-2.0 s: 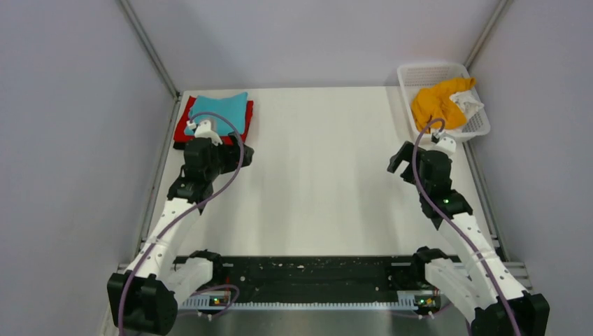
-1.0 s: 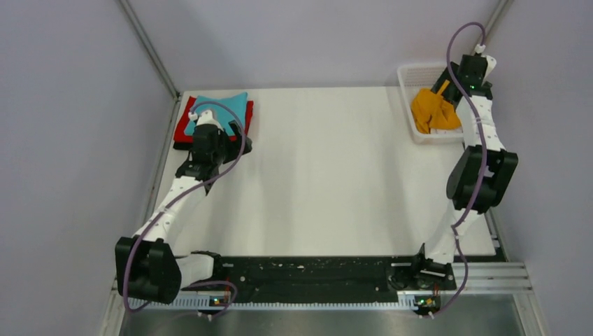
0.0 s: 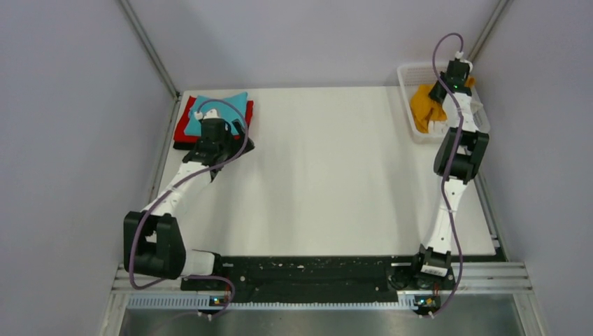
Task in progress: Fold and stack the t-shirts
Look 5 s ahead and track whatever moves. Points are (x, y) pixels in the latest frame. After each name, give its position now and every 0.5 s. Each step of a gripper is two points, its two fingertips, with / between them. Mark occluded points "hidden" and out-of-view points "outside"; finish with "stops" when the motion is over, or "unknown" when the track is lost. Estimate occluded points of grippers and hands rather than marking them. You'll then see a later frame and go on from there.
orange t-shirt: (439, 102) (448, 53) (361, 69) (310, 174) (310, 174) (310, 174) (309, 163) (308, 151) (310, 128) (319, 117) (315, 149)
robot's left gripper: (230, 154)/(252, 143) (230, 148)/(253, 139) (225, 154)/(248, 144) (221, 158)/(244, 146) (233, 188)/(255, 175) (248, 173)/(270, 163) (262, 167)/(264, 166) (257, 149)/(257, 149) (233, 103)/(233, 103) (192, 95)/(192, 95) (226, 46)/(226, 46)
robot's right gripper: (431, 95)/(432, 96) (458, 25)/(459, 26) (370, 24)/(370, 24) (351, 125)/(372, 130) (361, 165)/(386, 167) (356, 152)/(380, 154) (348, 143)/(369, 144) (357, 139)/(357, 139) (397, 67)/(397, 67) (460, 51)/(460, 51) (442, 15)/(443, 15)

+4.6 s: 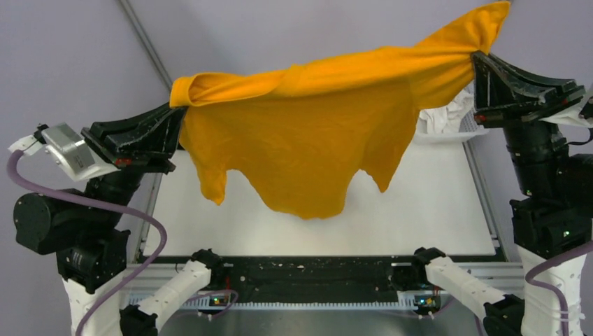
orange t-shirt: (320, 119) (314, 157) (309, 187) (309, 187) (315, 188) (336, 190) (334, 190) (330, 190) (325, 183) (320, 161) (322, 159)
robot's left gripper: (186, 95)/(186, 95) (242, 58)/(244, 58) (249, 123)/(273, 122) (268, 121)/(290, 120) (274, 137)/(295, 135) (276, 195)/(297, 188) (281, 206)/(303, 199) (279, 174)/(301, 167) (267, 144)/(288, 136) (264, 119)/(283, 111) (274, 108)/(292, 102)
robot's right gripper: (477, 47)/(477, 46) (417, 27)/(418, 27) (365, 109)/(390, 107) (332, 161)/(356, 158) (335, 207)/(358, 210) (367, 165)/(390, 173) (360, 146)/(383, 149) (371, 164)/(397, 168) (366, 148)/(390, 151) (362, 126)/(385, 127) (367, 132)/(391, 133)

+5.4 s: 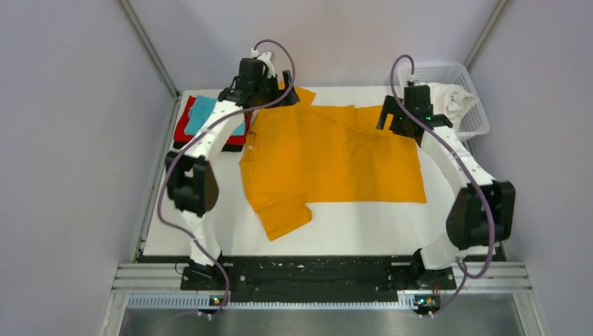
orange t-shirt: (322, 159) (322, 159) (322, 159) (322, 159) (322, 160) (321, 161) (321, 169) (321, 177) (323, 170) (323, 161) (323, 160)
robot's left gripper: (277, 103)/(299, 100) (257, 225)/(282, 224) (268, 237)/(281, 234) (284, 228)/(284, 228) (280, 235)/(280, 235) (279, 236)/(279, 236) (271, 250)/(271, 250) (277, 249)/(277, 249) (285, 196)/(285, 196) (271, 167)/(271, 167) (264, 154)/(272, 149)
robot's right gripper: (380, 125)/(407, 131) (396, 167)/(420, 181) (401, 169)/(426, 183) (409, 174)/(433, 190) (415, 194)/(424, 201) (416, 195)/(416, 195) (414, 207)/(414, 207) (413, 219)/(413, 219) (410, 198)/(411, 199) (411, 176)/(411, 176) (409, 168)/(412, 170)

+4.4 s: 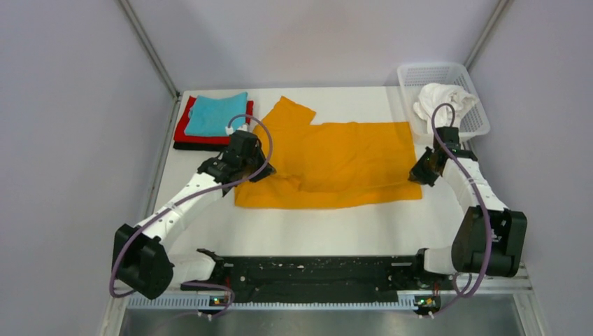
orange t-shirt: (323, 162) (323, 161) (322, 160) (322, 159) (324, 171) (324, 199) (324, 206) stops
robot's left gripper: (274, 170)/(274, 170) (269, 156)/(270, 156) (261, 145)/(280, 132) (274, 172)/(294, 160) (268, 197)/(288, 186) (263, 225)/(282, 210) (259, 233)/(277, 217) (266, 205)/(288, 193) (268, 156)/(290, 148) (273, 125)/(295, 123) (279, 133)/(288, 133)
robot's right gripper: (411, 179)/(411, 179) (409, 170)/(410, 170) (411, 150)/(433, 165) (369, 167)/(394, 175) (374, 192)/(398, 203) (376, 221)/(399, 237) (380, 223)/(404, 238) (380, 192)/(405, 207) (390, 181)/(416, 195) stops

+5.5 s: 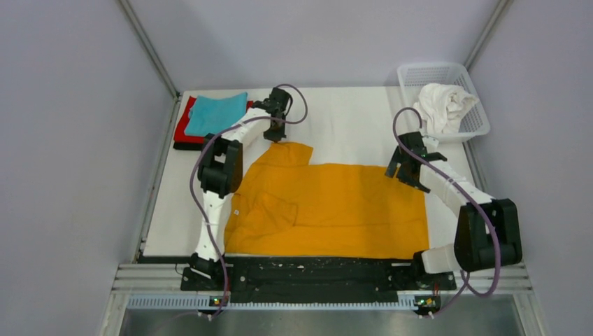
orange t-shirt: (324, 207) (324, 207) (324, 207) (325, 209) (326, 210) (327, 214) (326, 221) (326, 222) (326, 222) (334, 207) (332, 182)
robot's left gripper: (275, 141)/(275, 141) (277, 136)/(277, 136) (276, 141)/(276, 141) (275, 146)/(275, 146) (279, 154)/(279, 154) (270, 174)/(270, 174) (258, 196)/(258, 196) (255, 231)/(259, 230) (259, 221)/(280, 211) (274, 190)/(294, 177) (323, 114)/(336, 100)
robot's right gripper: (395, 176)/(421, 186) (401, 160)/(423, 170) (411, 167)/(419, 171) (417, 170)/(417, 171) (418, 167)/(418, 168) (422, 181)/(422, 181) (426, 191)/(426, 191) (420, 203)/(429, 209) (386, 183)/(408, 196) (370, 196)/(393, 205) (337, 218)/(358, 220)

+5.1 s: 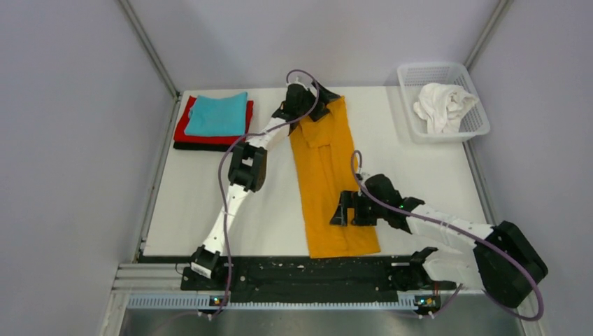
orange t-shirt: (332, 178) (322, 175) (322, 175) (322, 175) (322, 175) (322, 175) (321, 173) (321, 162) (321, 150) (321, 145) (321, 144)
robot's left gripper: (327, 111)/(338, 97) (329, 106)/(336, 91) (311, 84)/(325, 69) (281, 215)/(304, 211) (284, 246)/(298, 241) (294, 249)/(296, 248) (297, 245)/(297, 245) (302, 197)/(302, 197) (301, 157)/(301, 157) (298, 150)/(298, 150) (285, 151)/(305, 141)
robot's right gripper: (331, 222)/(351, 222) (314, 226)/(334, 222) (332, 203)/(354, 204) (343, 245)/(363, 250) (348, 253)/(361, 258) (348, 254)/(356, 257) (348, 244)/(349, 244) (340, 203)/(341, 203) (342, 161)/(342, 161) (341, 152)/(341, 152) (331, 141)/(352, 148)

